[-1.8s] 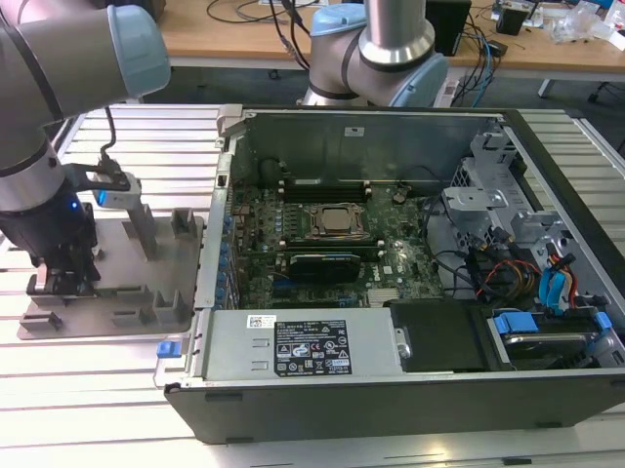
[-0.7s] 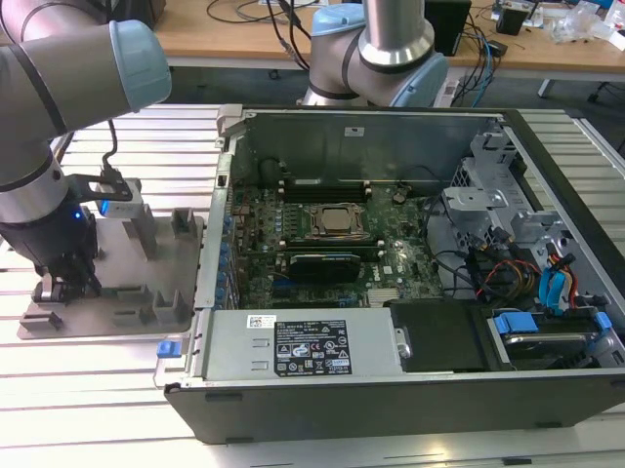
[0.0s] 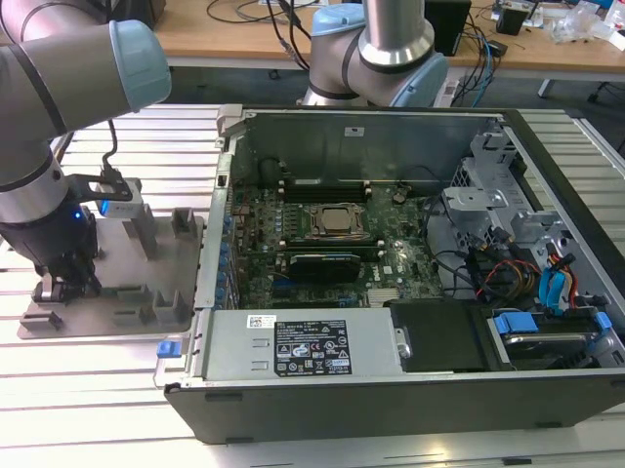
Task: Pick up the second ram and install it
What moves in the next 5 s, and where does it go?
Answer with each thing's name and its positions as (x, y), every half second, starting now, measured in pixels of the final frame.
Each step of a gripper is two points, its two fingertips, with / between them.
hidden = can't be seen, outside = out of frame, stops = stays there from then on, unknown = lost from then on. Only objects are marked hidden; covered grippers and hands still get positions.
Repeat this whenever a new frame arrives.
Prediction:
green RAM stick: (91, 292) (88, 290) (86, 287) (82, 283) (79, 278) (76, 274) (72, 268) (68, 261) (64, 253) (59, 249) (54, 241)
gripper: (96, 291)/(95, 292) (96, 290)/(95, 292) (92, 285)/(92, 287) (88, 279)/(87, 280) (85, 275)/(85, 277) (83, 271)/(82, 273) (79, 265)/(78, 267) (74, 258)/(73, 260) (70, 252)/(69, 254) (67, 247)/(66, 249) (63, 241)/(62, 243)

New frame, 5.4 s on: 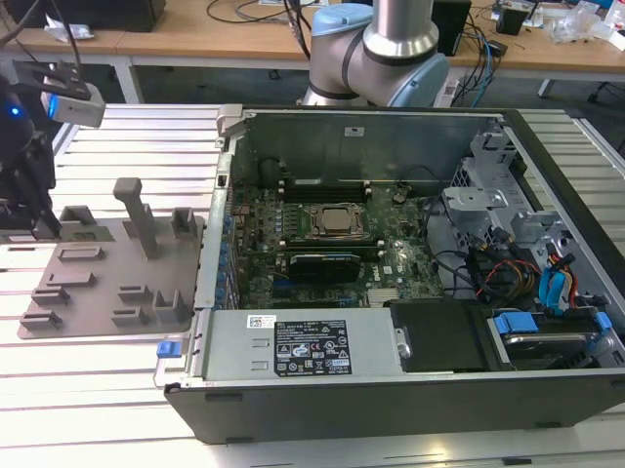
green RAM stick: (49, 235) (41, 225) (34, 215) (26, 204) (19, 194) (17, 187) (17, 181) (17, 175) (26, 173) (50, 173) (76, 173)
gripper: (57, 233)/(57, 235) (51, 224)/(50, 226) (45, 215)/(44, 217) (38, 204)/(37, 206) (30, 192)/(29, 194) (23, 182)/(22, 184) (16, 171)/(15, 173) (16, 170)/(15, 172) (43, 170)/(42, 172) (67, 170)/(66, 172) (89, 169)/(88, 172)

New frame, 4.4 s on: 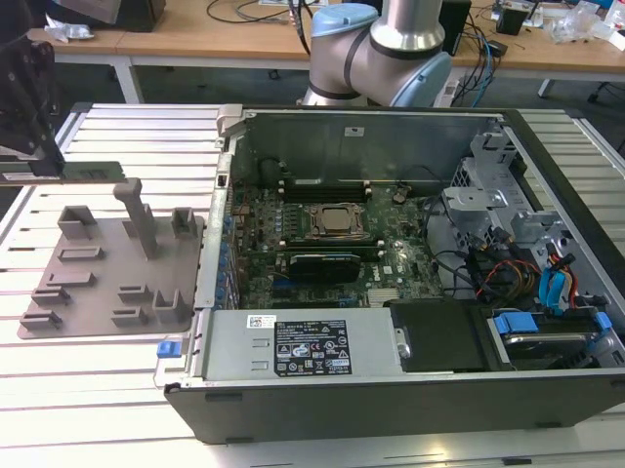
green RAM stick: (45, 173) (71, 173) (96, 173) (121, 173) (146, 173) (175, 173) (194, 173) (215, 173) (234, 173) (264, 173) (288, 173)
gripper: (64, 170)/(64, 172) (83, 169)/(82, 172) (108, 169)/(107, 172) (134, 169)/(133, 171) (158, 169)/(158, 171) (183, 169)/(183, 171) (205, 169)/(204, 171) (225, 169)/(225, 171) (242, 169)/(241, 171) (269, 169)/(269, 171) (293, 168)/(293, 170)

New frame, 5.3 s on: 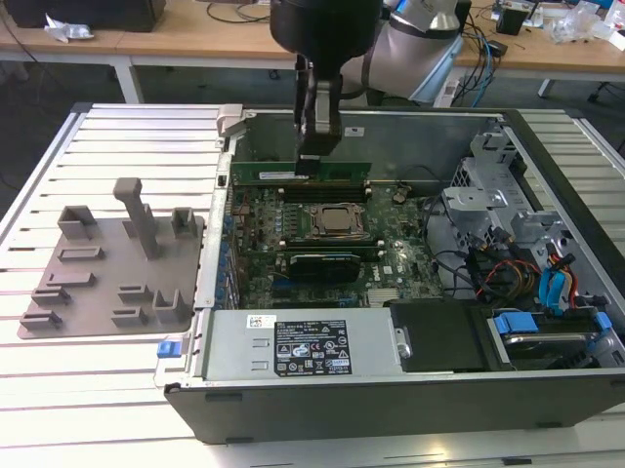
green RAM stick: (302, 173) (320, 172) (341, 171) (366, 171) (381, 171) (386, 172) (386, 172) (385, 173) (384, 179) (382, 183) (382, 186)
gripper: (307, 168)/(307, 170) (323, 168)/(323, 170) (342, 167)/(343, 169) (365, 166)/(365, 168) (387, 168)/(388, 169) (388, 168)/(389, 170) (388, 168)/(389, 170) (389, 168)/(389, 170) (387, 174)/(388, 176) (386, 179)/(386, 180) (385, 183)/(385, 185)

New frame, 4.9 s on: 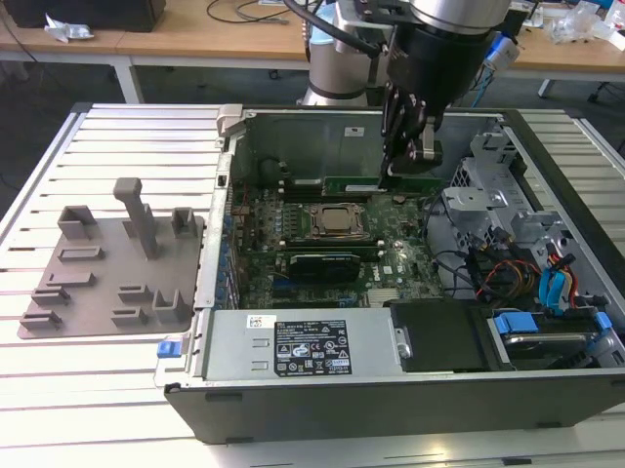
green RAM stick: (382, 185) (380, 189) (379, 193) (379, 196) (378, 200) (377, 204) (376, 207) (376, 211) (374, 214) (373, 217) (366, 215)
gripper: (385, 182)/(386, 184) (384, 186)/(384, 188) (383, 189)/(384, 190) (383, 192)/(383, 194) (382, 196)/(382, 198) (381, 199)/(381, 201) (380, 204)/(380, 206) (379, 208)/(379, 210) (377, 215)/(377, 216) (376, 217)/(376, 218) (370, 213)/(371, 215)

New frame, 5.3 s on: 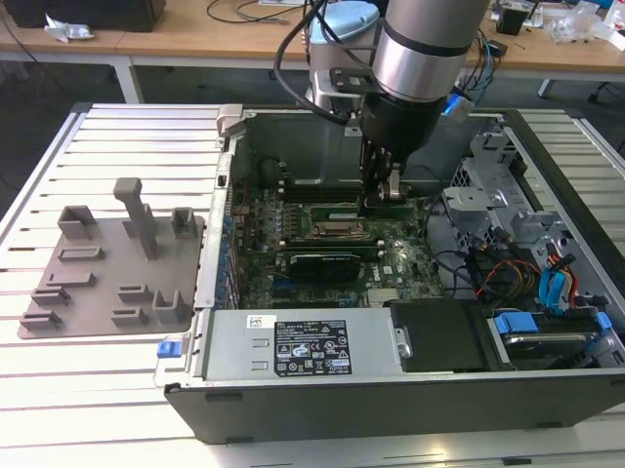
green RAM stick: (361, 214) (353, 211) (353, 214) (352, 217) (351, 219) (351, 221) (350, 222) (350, 224) stops
gripper: (363, 210)/(363, 211) (355, 208)/(356, 210) (355, 211)/(355, 213) (354, 214)/(355, 215) (354, 216)/(354, 217) (353, 218)/(354, 219) (353, 220)/(353, 221) (352, 222)/(353, 223) stops

